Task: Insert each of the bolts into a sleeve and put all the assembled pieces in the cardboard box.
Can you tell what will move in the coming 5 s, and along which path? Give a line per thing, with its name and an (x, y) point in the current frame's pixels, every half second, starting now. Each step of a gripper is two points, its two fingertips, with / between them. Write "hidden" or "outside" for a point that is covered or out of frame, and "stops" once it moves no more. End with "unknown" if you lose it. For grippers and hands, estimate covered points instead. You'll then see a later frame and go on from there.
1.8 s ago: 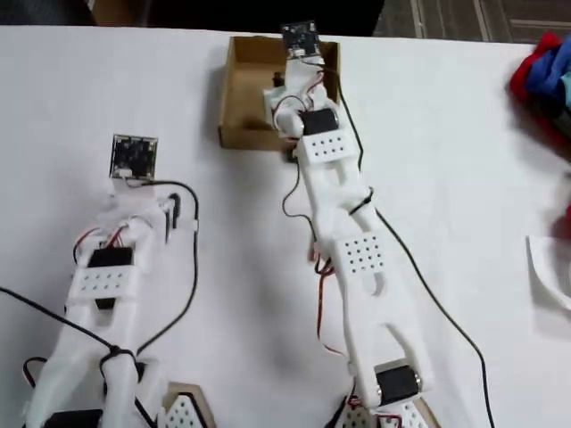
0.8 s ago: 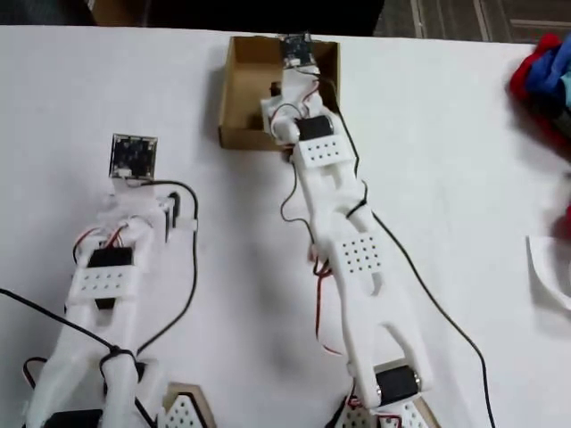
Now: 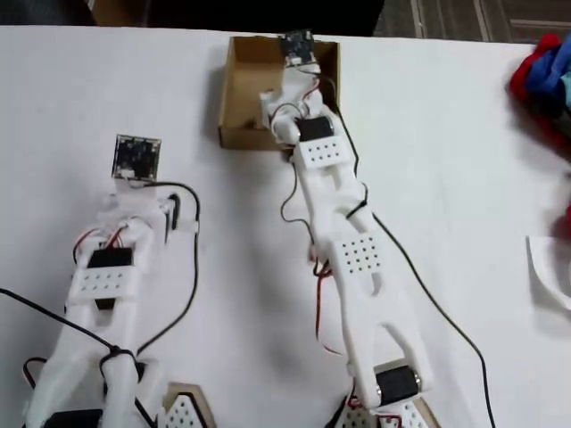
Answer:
black sleeve: (300, 156) (300, 156) hidden hidden hidden hidden hidden hidden hidden (394, 185) hidden
left gripper: (146, 200)/(176, 196) (146, 200)/(176, 197) (146, 200)/(176, 197) (146, 200)/(176, 197) (146, 200)/(176, 197) (146, 200)/(176, 197) (146, 200)/(176, 197) (146, 200)/(175, 197) (148, 199)/(166, 198) (181, 199)/(205, 201) (242, 196)/(269, 204)
right gripper: (270, 107)/(290, 103) (296, 103)/(317, 101) (287, 149)/(302, 133) (294, 167)/(303, 145) (296, 169)/(302, 147) (299, 168)/(303, 148) (297, 163)/(300, 151) (294, 163)/(297, 151) (292, 157)/(300, 146) (369, 180)/(381, 175) (398, 223)/(411, 223)

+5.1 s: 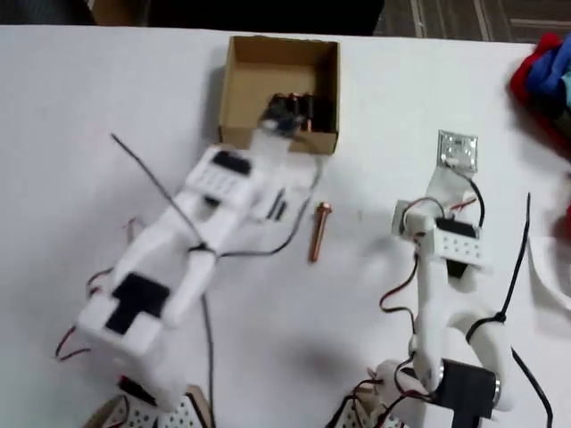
black sleeve: hidden hidden hidden hidden hidden hidden hidden hidden (365, 199) (359, 174) hidden
copper bolt: (319, 231) (319, 231) (319, 231) (317, 228) (297, 231) (297, 199) (310, 138) (282, 152) (282, 119) (340, 107) (374, 119)
left gripper: (255, 195)/(282, 205) (303, 184)/(327, 190) (313, 213)/(342, 223) (314, 220)/(329, 225) (294, 221)/(306, 225) (294, 188)/(306, 192) (303, 128)/(317, 129) (276, 136)/(290, 138) (277, 103)/(294, 107) (335, 92)/(351, 97) (368, 108)/(385, 117)
right gripper: (401, 232)/(413, 234) (402, 231)/(415, 234) (402, 231)/(415, 234) (402, 231)/(415, 234) (402, 231)/(415, 234) (402, 231)/(415, 234) (402, 231)/(415, 234) (394, 218)/(408, 220) (356, 198)/(372, 196) (349, 172)/(366, 167) (352, 175)/(369, 169)

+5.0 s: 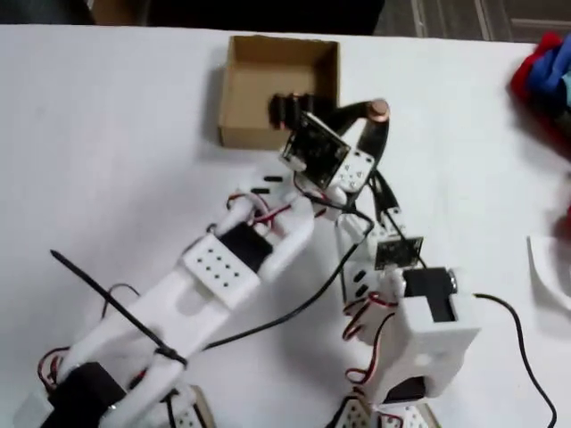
black sleeve: hidden hidden hidden hidden hidden hidden (360, 179) hidden (343, 172) (327, 127) (331, 103)
copper bolt: (374, 119) (372, 127) (371, 135) (367, 145) (363, 156) (360, 168) (364, 174) (362, 176) (345, 167) (327, 120) (331, 99)
left gripper: (368, 108)/(385, 117) (366, 117)/(383, 125) (364, 126)/(381, 133) (360, 137)/(377, 145) (355, 150)/(372, 158) (351, 162)/(367, 170) (348, 162)/(378, 185) (307, 143)/(349, 163) (203, 161)/(251, 168) (175, 179)/(219, 181) (158, 186)/(197, 186)
right gripper: (352, 175)/(369, 169) (352, 175)/(370, 170) (352, 176)/(370, 170) (352, 176)/(370, 170) (351, 176)/(369, 170) (351, 176)/(368, 170) (353, 175)/(371, 170) (350, 175)/(369, 171) (334, 167)/(354, 164) (318, 122)/(338, 119) (322, 102)/(339, 99)

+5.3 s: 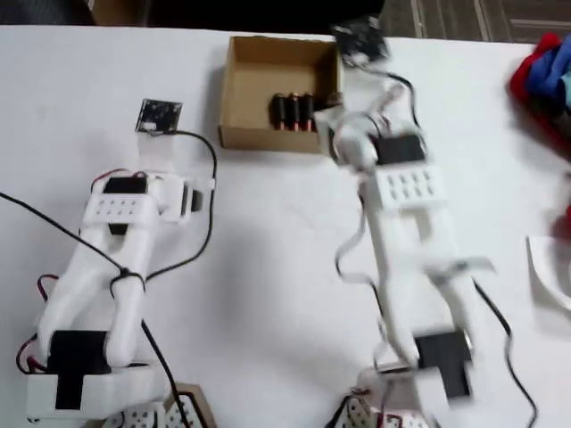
black sleeve: (337, 111) hidden (279, 76) (269, 89) (265, 98) (262, 106) hidden hidden hidden (265, 116) (266, 117)
copper bolt: (337, 108) hidden (279, 74) (268, 87) (264, 96) (261, 104) hidden hidden hidden (264, 113) (265, 113)
right gripper: (329, 111)/(345, 108) (298, 81)/(312, 78) (272, 78)/(286, 75) (262, 92)/(276, 88) (259, 100)/(272, 96) (256, 109)/(269, 104) (255, 112)/(270, 107) (255, 115)/(273, 109) (285, 105)/(303, 101) (337, 88)/(356, 87) (414, 83)/(434, 87)

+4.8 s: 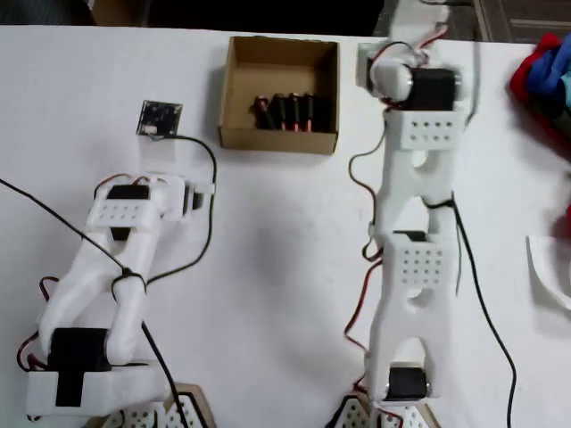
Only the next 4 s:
left gripper: (164, 194)/(199, 199) (162, 194)/(197, 199) (157, 224)/(193, 228) (152, 254)/(190, 256) (150, 279)/(188, 281) (161, 286)/(194, 290) stops
right gripper: (372, 78)/(392, 79) (477, 90)/(499, 98) (449, 162)/(469, 169) (421, 234)/(439, 239) (390, 293)/(407, 296) (349, 299)/(366, 296) (333, 304)/(349, 300) stops

